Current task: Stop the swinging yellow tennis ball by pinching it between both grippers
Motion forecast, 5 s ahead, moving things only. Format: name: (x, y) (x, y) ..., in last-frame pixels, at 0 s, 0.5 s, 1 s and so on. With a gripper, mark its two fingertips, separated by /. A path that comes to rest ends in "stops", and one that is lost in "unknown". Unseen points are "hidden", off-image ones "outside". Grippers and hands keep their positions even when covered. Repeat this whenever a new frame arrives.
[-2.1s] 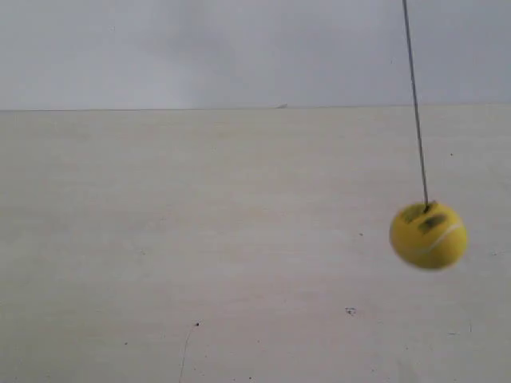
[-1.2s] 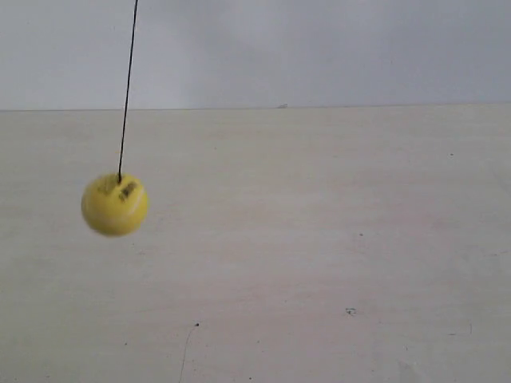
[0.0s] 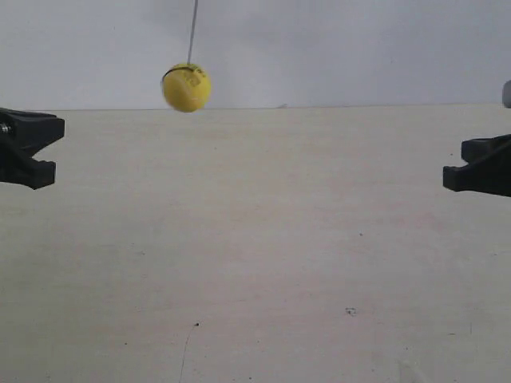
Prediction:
yellow tennis ball: (186, 88) (365, 285) (279, 223) (226, 111) (314, 143) (274, 155) (302, 158) (285, 179) (274, 156) (269, 139) (293, 161)
robot's left gripper: (59, 120)/(63, 122) (128, 164)/(130, 166) (164, 180)/(165, 182) (186, 184)/(187, 187) (186, 189)/(187, 192) (195, 193)/(195, 197) (206, 210)/(206, 213) (208, 198)/(209, 201) (210, 198)/(211, 202) (211, 190)/(211, 193) (207, 182)/(208, 185)
robot's right gripper: (467, 144)/(467, 144) (385, 174)/(385, 174) (365, 174)/(365, 174) (353, 170)/(353, 170) (352, 170)/(352, 170) (348, 173)/(348, 173) (340, 171)/(340, 171) (336, 168)/(336, 168) (334, 170)/(334, 170) (332, 169)/(332, 169) (336, 166)/(336, 166)

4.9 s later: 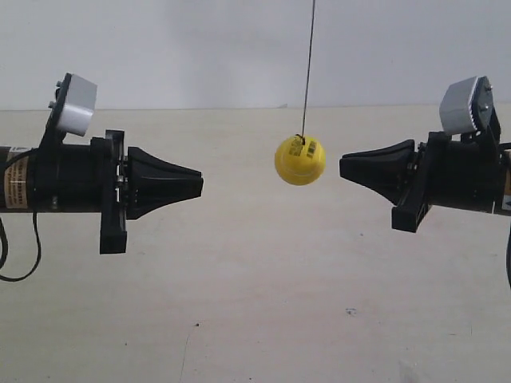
yellow tennis ball: (299, 160) (267, 165) (333, 182) (269, 165) (286, 163) (266, 159) (267, 167) (269, 182) (297, 197) (312, 203) (317, 202)
robot's left gripper: (207, 183)/(208, 186) (215, 162)/(216, 165) (218, 159)/(218, 162) (245, 186)/(245, 189) (248, 177)/(248, 179) (248, 178)/(249, 181) (245, 169)/(246, 171) (245, 163)/(246, 166) (245, 183)/(245, 186) (277, 202)/(278, 205) (282, 203)/(283, 206)
robot's right gripper: (336, 166)/(336, 166) (337, 153)/(337, 153) (327, 156)/(327, 156) (322, 166)/(322, 166) (302, 171)/(302, 171) (286, 179)/(286, 179) (290, 181)/(290, 181) (289, 180)/(289, 180) (287, 177)/(287, 177) (292, 180)/(292, 180) (294, 181)/(294, 181)

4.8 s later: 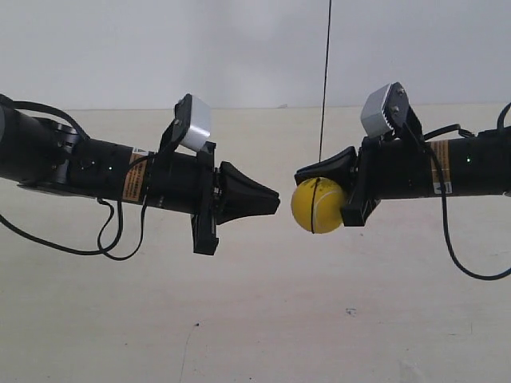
yellow tennis ball: (319, 205) (313, 197) (306, 188) (303, 180) (305, 184) (297, 180) (296, 180) (297, 181) (297, 181) (302, 188) (302, 188)
robot's left gripper: (282, 204)/(283, 207) (282, 203)/(283, 206) (282, 203)/(283, 206) (283, 199)/(283, 202) (283, 199)/(283, 202) (249, 164)/(250, 167) (206, 111)/(208, 113) outside outside outside outside
robot's right gripper: (294, 181)/(294, 181) (294, 183)/(294, 183) (308, 170)/(308, 170) (315, 164)/(315, 164) (315, 165)/(315, 165) (356, 147)/(356, 147) (358, 134)/(358, 134) (367, 3)/(367, 3) outside outside outside

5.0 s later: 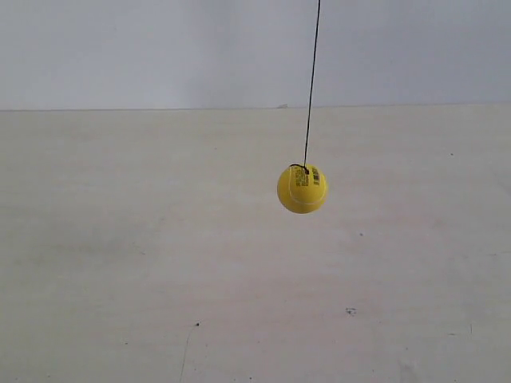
yellow tennis ball: (302, 188) (307, 190) (310, 190) (304, 187) (310, 190) (308, 193) (308, 191) (314, 193) (310, 194) (308, 188) (317, 188)

